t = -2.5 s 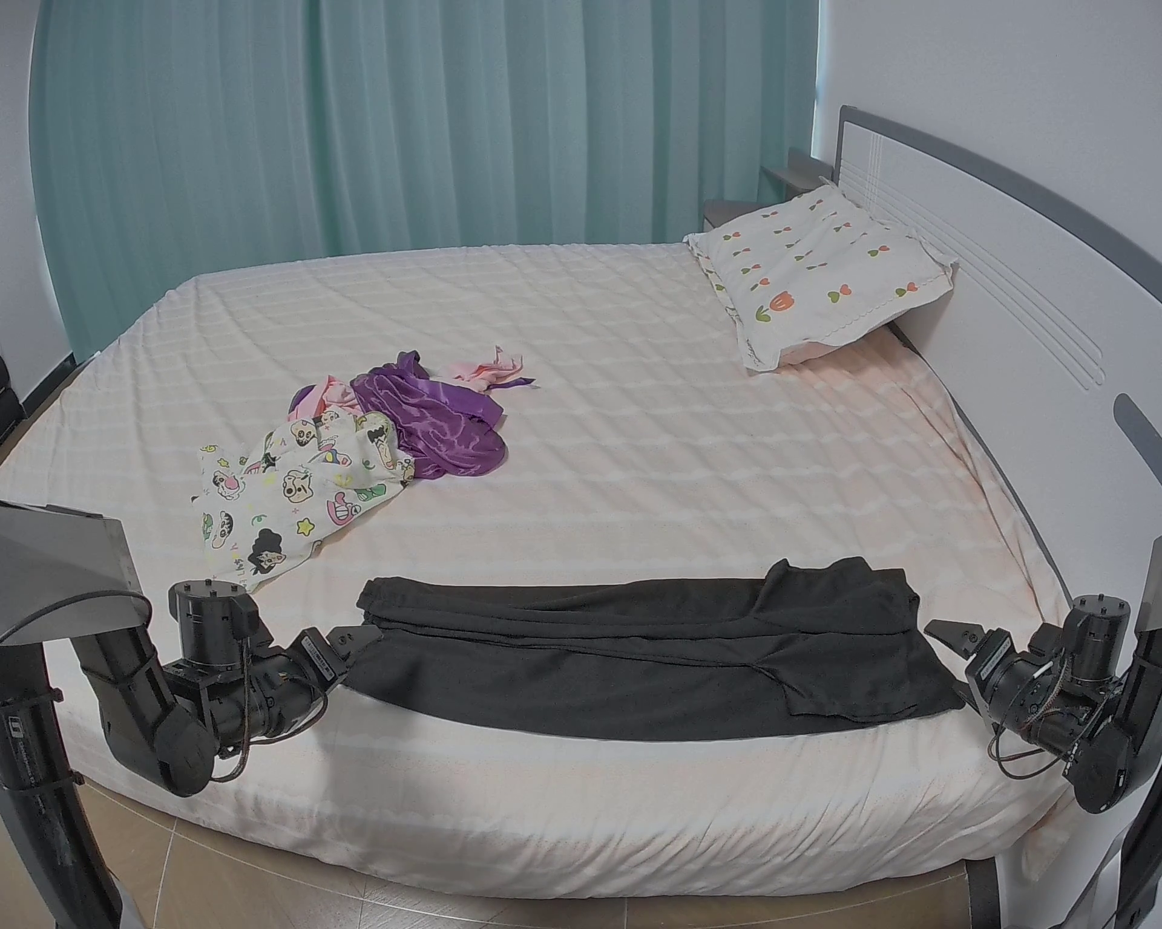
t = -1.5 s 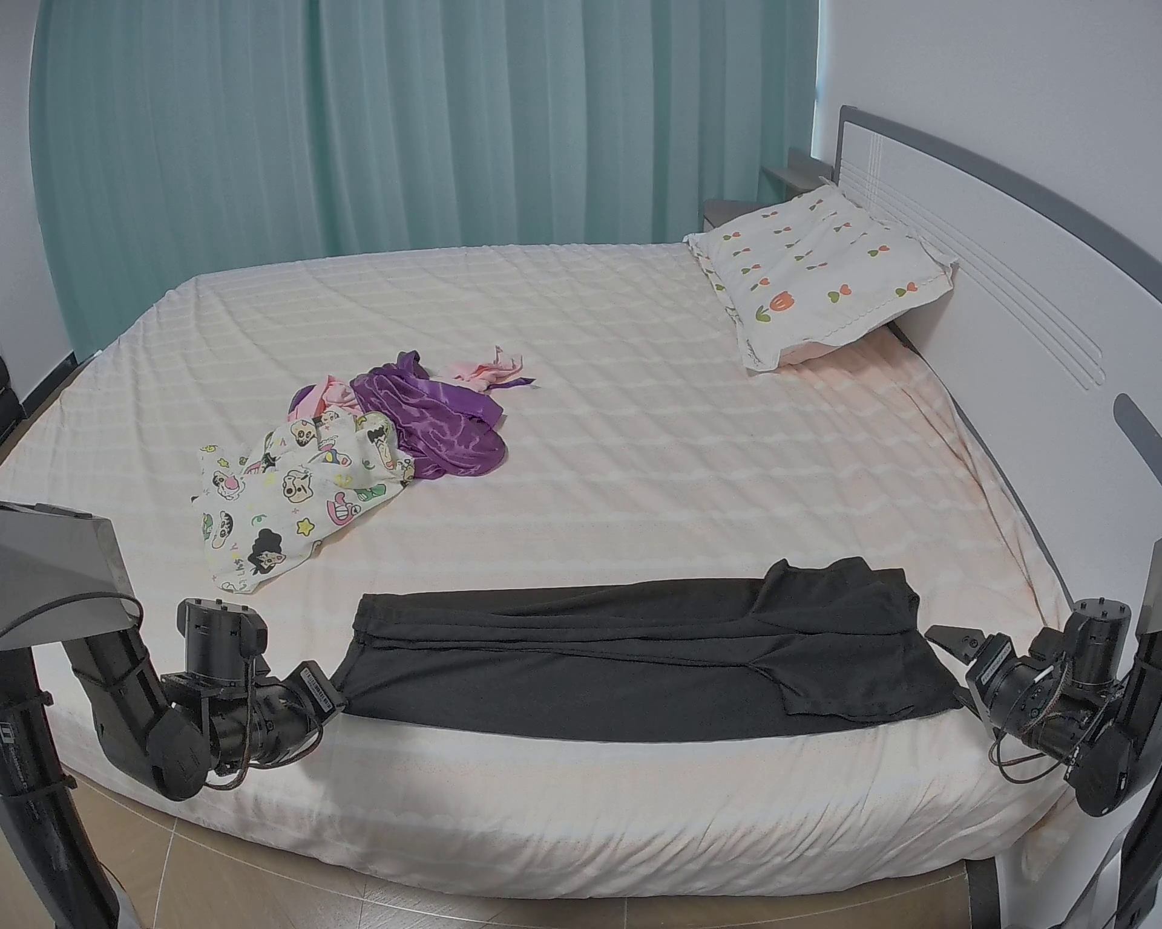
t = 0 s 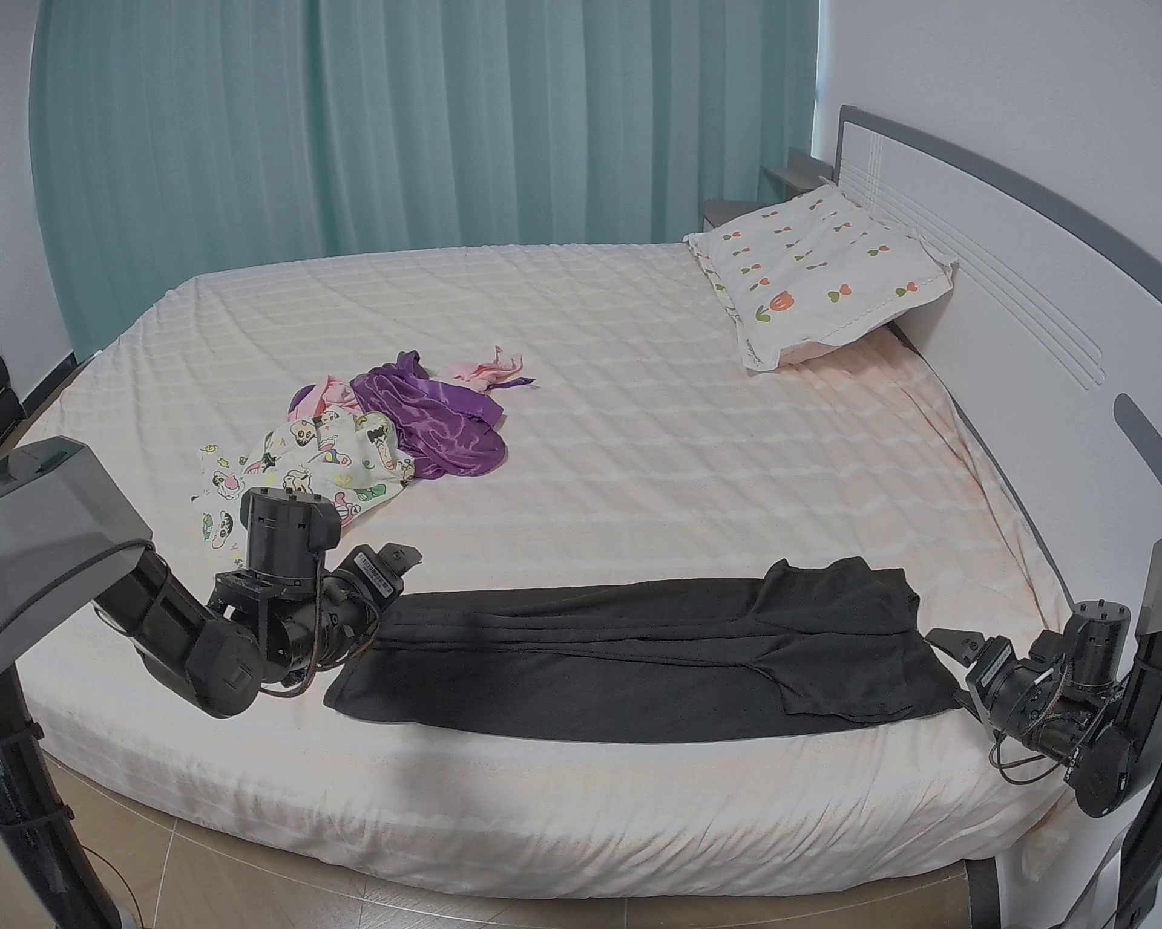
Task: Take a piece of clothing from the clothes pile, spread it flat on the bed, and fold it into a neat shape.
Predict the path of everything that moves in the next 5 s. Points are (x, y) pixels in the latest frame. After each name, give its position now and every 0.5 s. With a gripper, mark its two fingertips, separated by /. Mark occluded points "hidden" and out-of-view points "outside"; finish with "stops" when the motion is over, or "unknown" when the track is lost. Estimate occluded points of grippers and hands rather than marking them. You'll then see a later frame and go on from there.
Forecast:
robot's left gripper: (357, 619)/(416, 558) (371, 640)/(432, 581) (375, 648)/(435, 591) (376, 640)/(432, 582) (391, 609)/(400, 598) (394, 596)/(397, 592) (388, 552)/(390, 547) stops
robot's right gripper: (932, 635)/(958, 691) (931, 635)/(958, 691) (930, 638)/(957, 694) (930, 638)/(957, 694) (929, 639)/(957, 695) (925, 638)/(953, 693) (911, 587)/(943, 643) (859, 588)/(897, 643) (845, 582)/(882, 639) (845, 565)/(881, 622) (862, 580)/(898, 638)

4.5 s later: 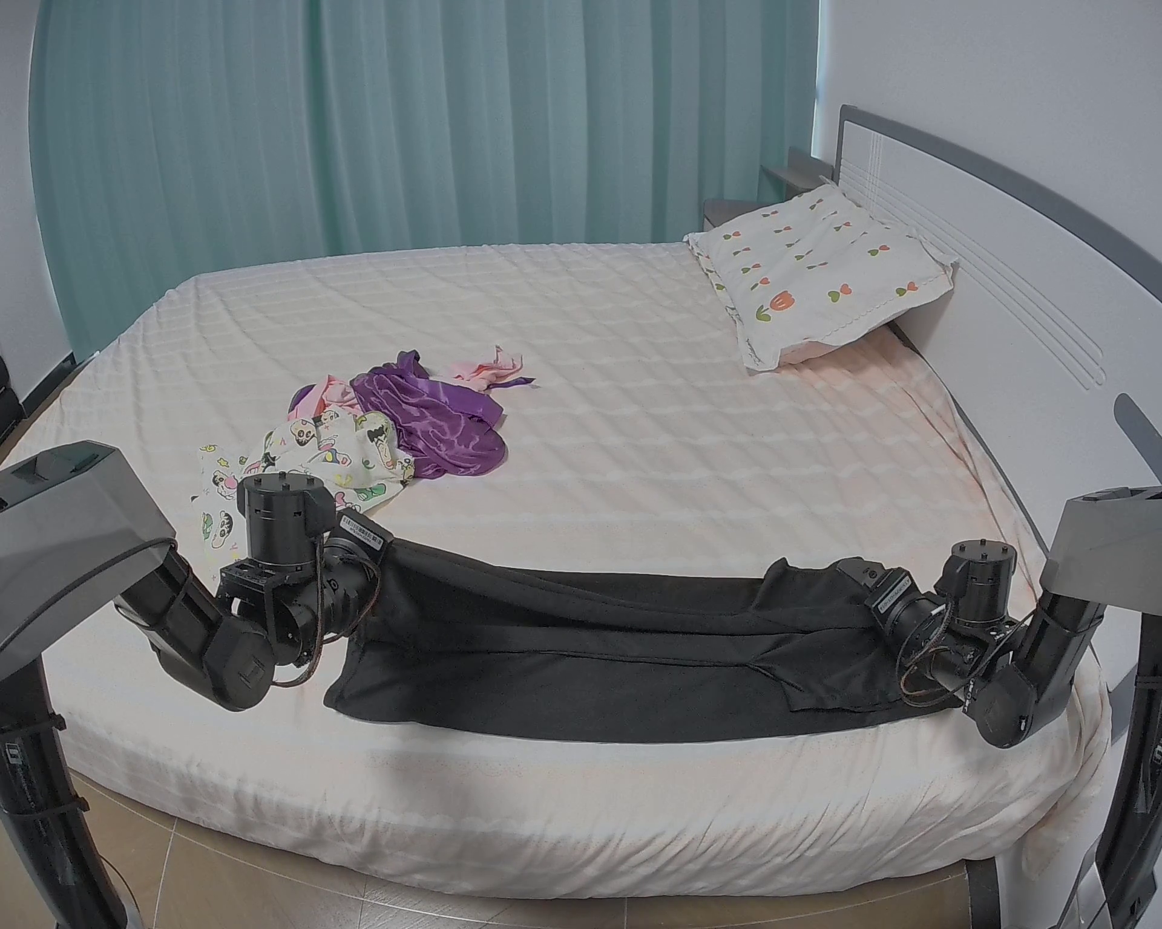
black garment: (645, 650) (643, 648) (643, 648) (643, 648) (641, 645) (639, 638) (642, 619) (645, 617) (648, 637) (650, 645) (651, 651)
robot's left gripper: (385, 550)/(387, 546) (383, 549)/(385, 544) (383, 548)/(384, 543) (382, 547)/(383, 543) (381, 547)/(383, 542) (379, 523)/(381, 519) (382, 502)/(384, 498) (373, 511)/(375, 507) (373, 536)/(375, 533) (377, 597)/(381, 595) (346, 643)/(405, 595)
robot's right gripper: (845, 565)/(881, 622) (862, 580)/(898, 638) (875, 558)/(912, 617) (870, 577)/(909, 633) (893, 600)/(898, 608) (912, 558)/(915, 562) (901, 504)/(903, 508) (896, 485)/(898, 489) (903, 534)/(905, 537) (903, 596)/(906, 598) (886, 584)/(928, 628)

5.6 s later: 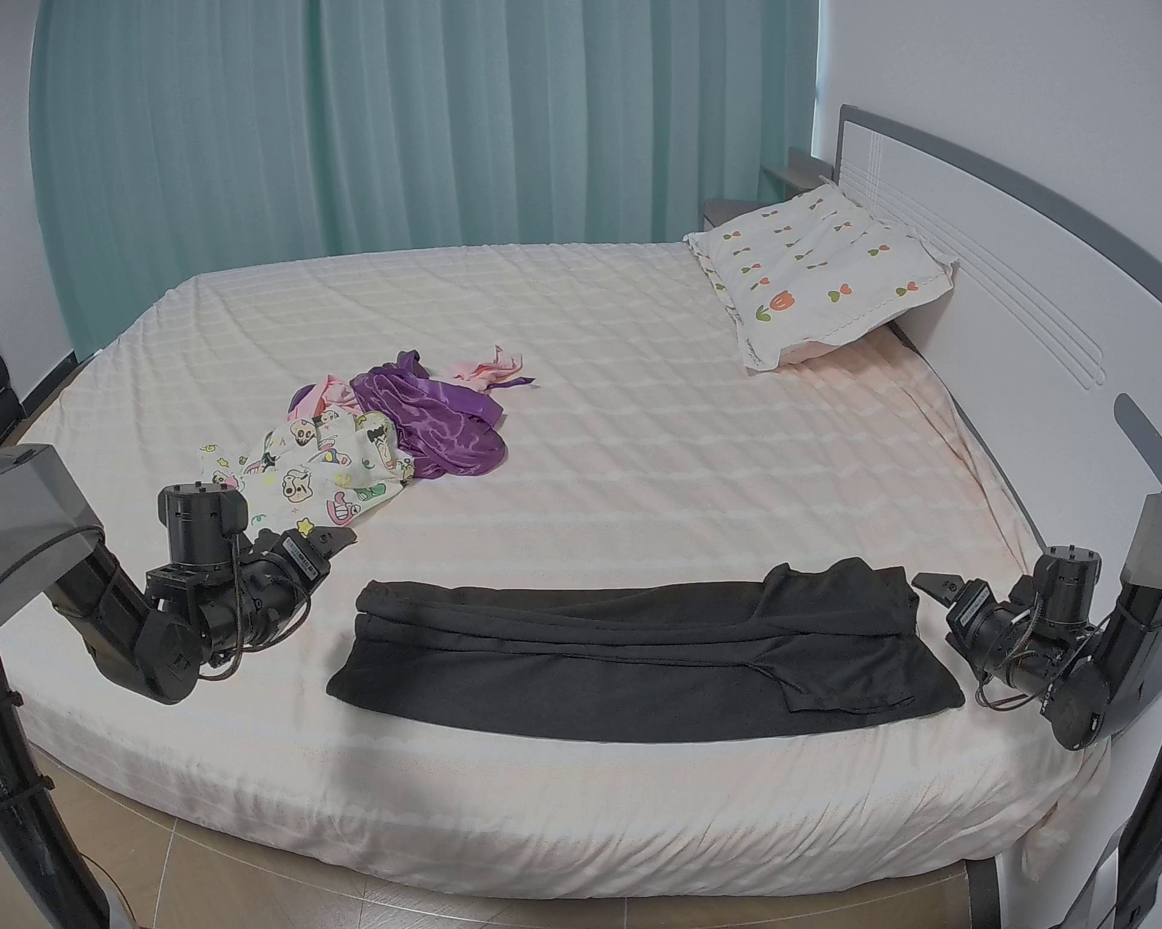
robot's left gripper: (302, 596)/(351, 537) (303, 655)/(360, 619) (332, 689)/(391, 657) (347, 698)/(351, 696) (331, 712)/(335, 710) (287, 704)/(345, 669) (289, 666)/(333, 608) (327, 651)/(355, 576) (330, 663)/(357, 589) (332, 671)/(360, 598) (333, 674)/(361, 602)
robot's right gripper: (919, 579)/(950, 634) (914, 607)/(944, 661) (910, 618)/(940, 671) (908, 623)/(939, 676) (907, 626)/(938, 679) (907, 626)/(938, 679) (897, 615)/(929, 669) (855, 610)/(890, 672) (826, 622)/(859, 687) (813, 642)/(847, 707) (811, 664)/(848, 726)

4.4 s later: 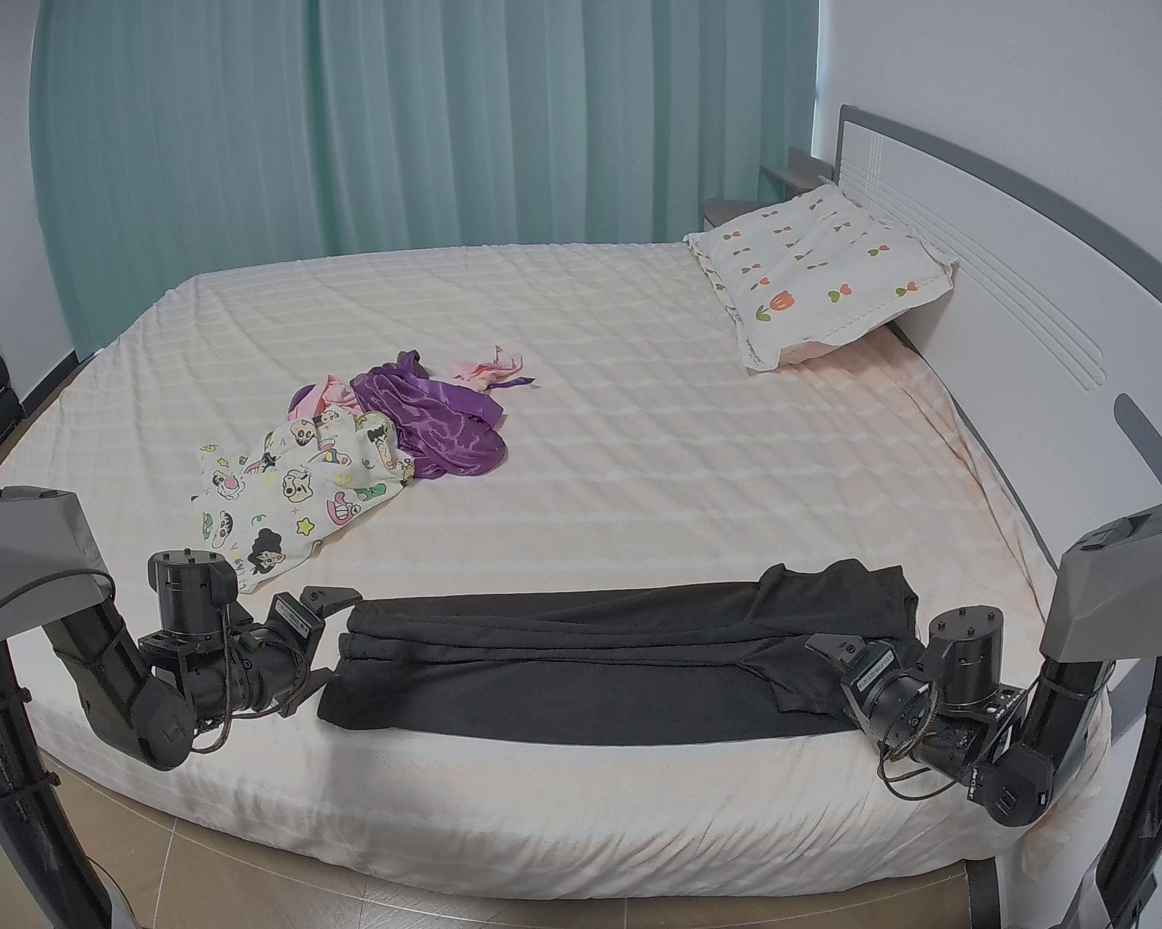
black garment: (652, 664) (652, 664) (652, 664) (652, 664) (652, 664) (652, 664) (652, 664) (684, 668) (698, 673) stops
robot's left gripper: (332, 670)/(360, 597) (333, 674)/(361, 602) (333, 674)/(361, 602) (321, 663)/(346, 590) (319, 663)/(344, 590) (319, 667)/(344, 594) (317, 669)/(344, 596) (315, 652)/(342, 580) (354, 648)/(409, 605) (385, 650)/(459, 633) (390, 658)/(464, 641)
robot's right gripper: (815, 640)/(849, 705) (810, 661)/(847, 724) (814, 658)/(851, 721) (831, 694)/(835, 699) (844, 707)/(846, 710) (823, 671)/(859, 726) (864, 624)/(898, 686) (879, 612)/(912, 675) (880, 615)/(913, 678) (877, 621)/(910, 683) (873, 625)/(907, 686)

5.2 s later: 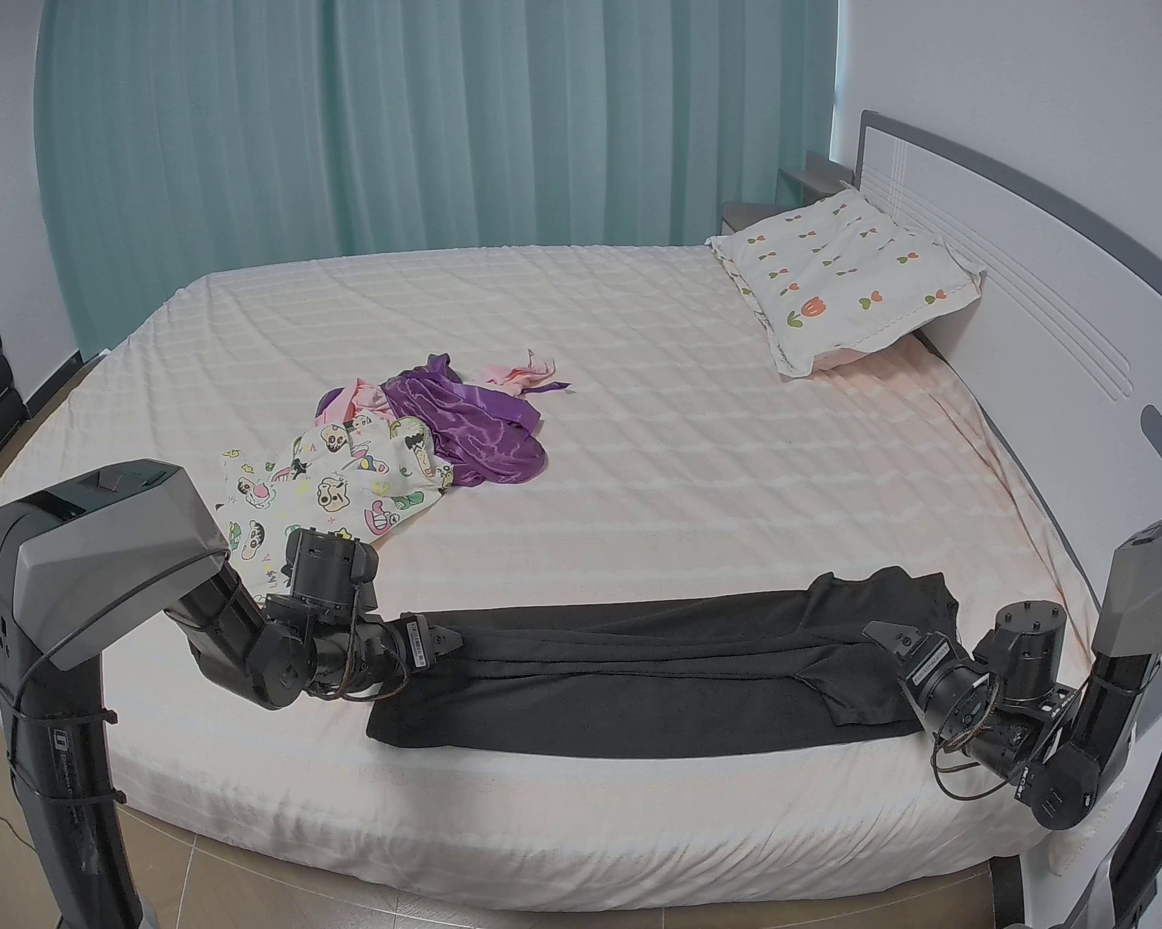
black garment: (699, 675) (695, 675) (639, 675) (563, 677) (459, 682) (497, 680) (536, 670) (560, 675) (571, 681) stops
robot's left gripper: (396, 656)/(460, 641) (416, 649)/(423, 647) (361, 629)/(367, 627) (246, 603)/(251, 600) (151, 569)/(154, 564) (326, 570)/(332, 565) (515, 568)/(522, 562) (617, 560)/(624, 553) (614, 591)/(679, 537) (550, 634)/(627, 568) (413, 697)/(474, 625)

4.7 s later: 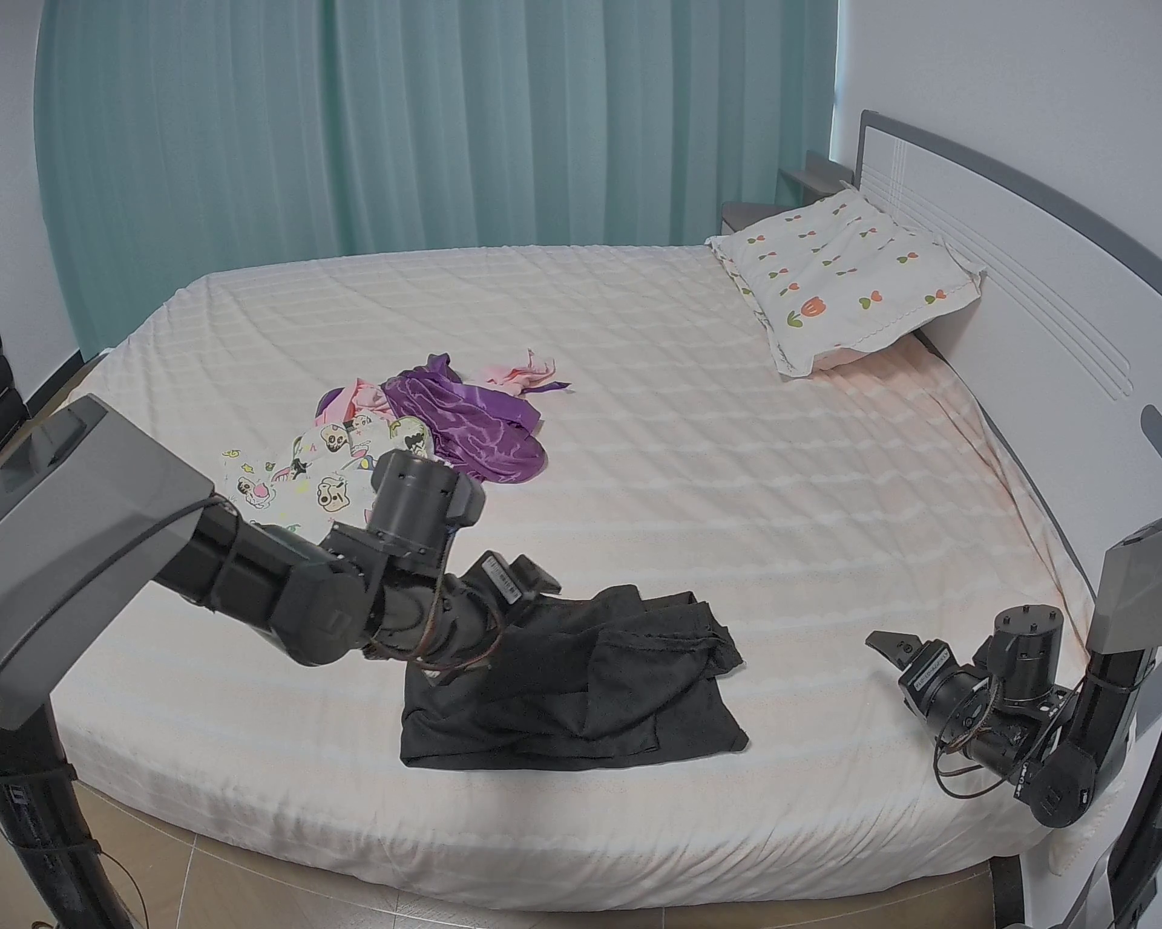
black garment: (572, 684) (572, 684) (586, 684) (630, 685) (680, 691) (683, 695) stops
robot's left gripper: (488, 657)/(558, 588) (381, 711)/(435, 631) (360, 718)/(403, 630) (337, 690)/(364, 598) (336, 690)/(359, 600) (343, 709)/(367, 620) (344, 710)/(368, 623) (344, 714)/(368, 626) (345, 717)/(369, 630) (349, 724)/(374, 637) (353, 731)/(378, 644)
robot's right gripper: (873, 637)/(908, 697) (868, 645)/(904, 704) (867, 644)/(903, 701) (831, 637)/(881, 680) (758, 629)/(834, 651) (707, 626)/(792, 624) (746, 632)/(752, 632) (816, 690)/(820, 690) (849, 730)/(857, 731) (835, 662)/(903, 679) (832, 605)/(881, 649)

